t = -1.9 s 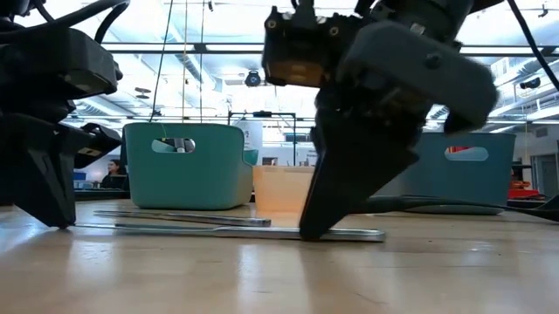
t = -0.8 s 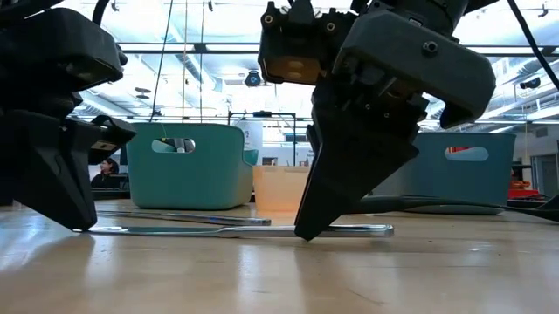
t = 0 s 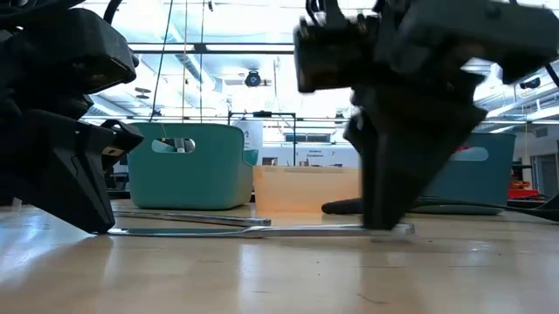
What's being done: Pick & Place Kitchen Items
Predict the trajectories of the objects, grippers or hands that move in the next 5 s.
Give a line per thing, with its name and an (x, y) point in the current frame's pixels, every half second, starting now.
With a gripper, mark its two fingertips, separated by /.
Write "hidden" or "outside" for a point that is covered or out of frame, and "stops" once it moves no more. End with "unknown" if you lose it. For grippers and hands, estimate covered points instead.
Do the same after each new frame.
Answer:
silver table knife: (253, 231) (259, 229) (265, 229) (268, 229) (294, 230) (295, 230) (296, 217) (300, 194) (307, 81) hidden hidden
robot's left gripper: (93, 258)/(92, 258) (89, 260)/(89, 260) (132, 204)/(131, 205) (136, 220)/(136, 220) (131, 255)/(131, 255) (130, 257)/(129, 257) (118, 226)/(115, 228) (113, 205)/(111, 205) outside (119, 64)/(118, 63) (112, 70)/(111, 70)
robot's right gripper: (392, 228)/(376, 226) (396, 268)/(378, 254) (398, 274)/(384, 263) (395, 273)/(380, 261) (394, 274)/(378, 261) (398, 272)/(390, 268) (383, 218)/(377, 216) (385, 197)/(379, 197) (358, 91)/(354, 96) outside outside

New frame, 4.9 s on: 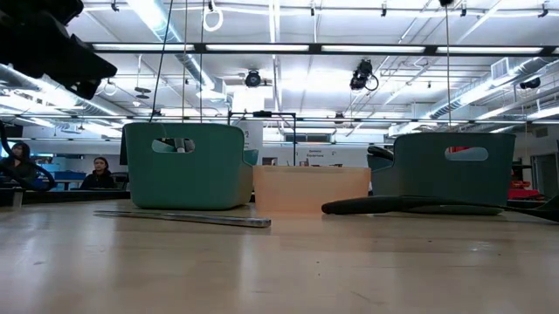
silver table knife: hidden (422, 22) (417, 40) (384, 53) (349, 93) (329, 158) (321, 193) (316, 203) stops
robot's right gripper: outside (430, 35)/(428, 42) (430, 64)/(428, 69) (396, 35)/(396, 40) (337, 100)/(340, 102) (321, 167)/(326, 169) (319, 189)/(324, 190) (318, 200)/(323, 201) (310, 191)/(322, 194) (301, 60)/(305, 66) (350, 2)/(350, 4)

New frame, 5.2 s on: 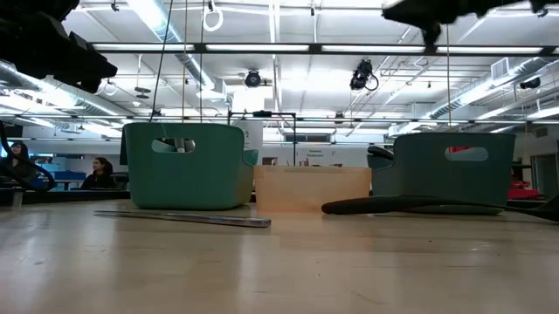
robot's right gripper: (382, 13)/(382, 14) (413, 60)/(413, 62) (416, 121)/(414, 131) (438, 175)/(433, 176) (440, 187)/(435, 185) (434, 185)/(426, 180) (428, 202)/(417, 195) (434, 215)/(423, 205) (401, 157)/(395, 152) (426, 117)/(424, 116) (437, 152)/(436, 149)

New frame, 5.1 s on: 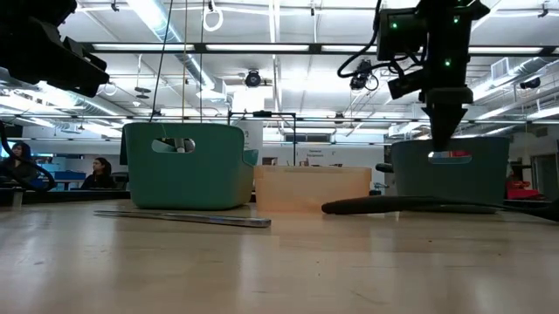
black ladle: (452, 207) (452, 207) (452, 207) (452, 207) (452, 207) (452, 207) (452, 207) (452, 207) (452, 207) (452, 207) (452, 192)
dark grey-teal bin: (447, 175) (445, 175) (433, 175) (438, 175) stops
robot's right gripper: (436, 153)/(435, 150) (430, 152)/(429, 152) (431, 153)/(431, 153) (447, 164)/(447, 164) (447, 164)/(445, 163) (442, 146)/(438, 145) (412, 85)/(408, 87) (417, 148)/(416, 148) (418, 196)/(413, 188) (425, 208)/(420, 200) (434, 225)/(430, 219)

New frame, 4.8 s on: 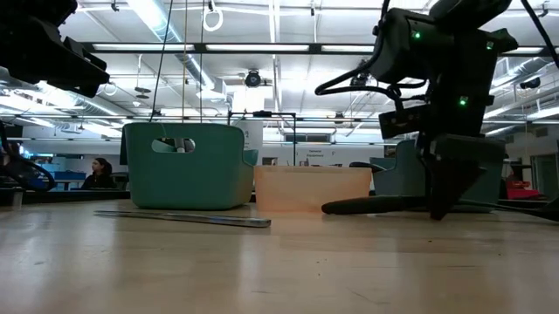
black ladle: (452, 207) (450, 170) (448, 133) (458, 76) (474, 73) (484, 83) (483, 80) (464, 56) (425, 38) (401, 83) (393, 114)
robot's right gripper: (434, 222)/(429, 214) (434, 225)/(433, 223) (421, 182)/(419, 183) (392, 46)/(390, 52) (419, 23)/(416, 31) (439, 42)/(436, 49) (441, 46)/(438, 54) (429, 3)/(427, 11) outside (369, 75)/(373, 76) (363, 108)/(367, 108)

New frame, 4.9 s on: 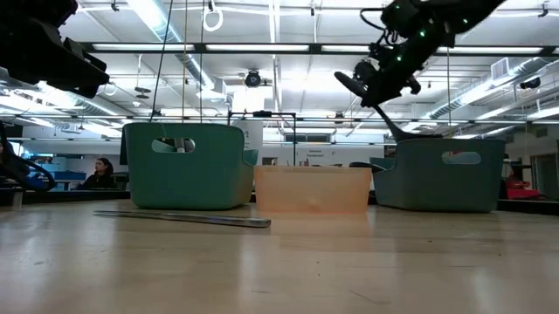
black ladle: (390, 111) (404, 128) (412, 148) (413, 158) (414, 165) stops
robot's right gripper: (361, 106)/(365, 107) (383, 121)/(388, 122) (394, 145)/(398, 145) (392, 163)/(397, 164) (394, 165)/(400, 166) (394, 165)/(401, 166) (390, 157)/(402, 160) (396, 69)/(404, 77) outside (464, 4)/(463, 4) (442, 43)/(442, 43)

